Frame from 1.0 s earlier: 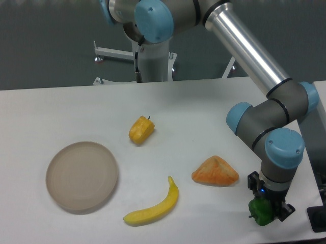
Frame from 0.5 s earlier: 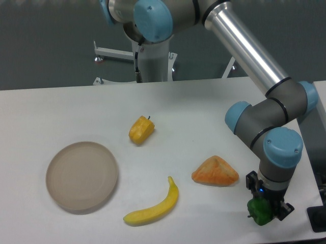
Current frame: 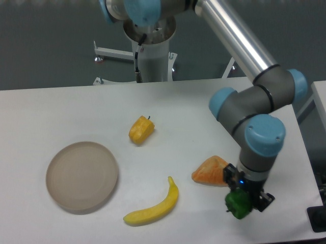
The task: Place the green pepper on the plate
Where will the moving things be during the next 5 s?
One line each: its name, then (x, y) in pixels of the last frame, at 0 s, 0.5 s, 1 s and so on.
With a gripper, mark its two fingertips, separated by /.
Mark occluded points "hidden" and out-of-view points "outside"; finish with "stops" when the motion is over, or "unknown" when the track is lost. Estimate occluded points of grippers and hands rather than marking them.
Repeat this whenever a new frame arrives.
green pepper: (239, 203) (188, 186) (118, 166) (89, 157) (81, 165) (82, 170) (83, 172) (83, 171) (84, 170) stops
gripper: (253, 209)/(237, 196) (205, 188)/(189, 177) (132, 169)/(116, 160) (99, 156)/(83, 149) (92, 164)/(76, 158) (91, 170)/(76, 164) (93, 172)/(78, 166) (93, 172)/(79, 165) (92, 171)/(78, 164) (96, 171)/(73, 160) (99, 166)/(77, 152)

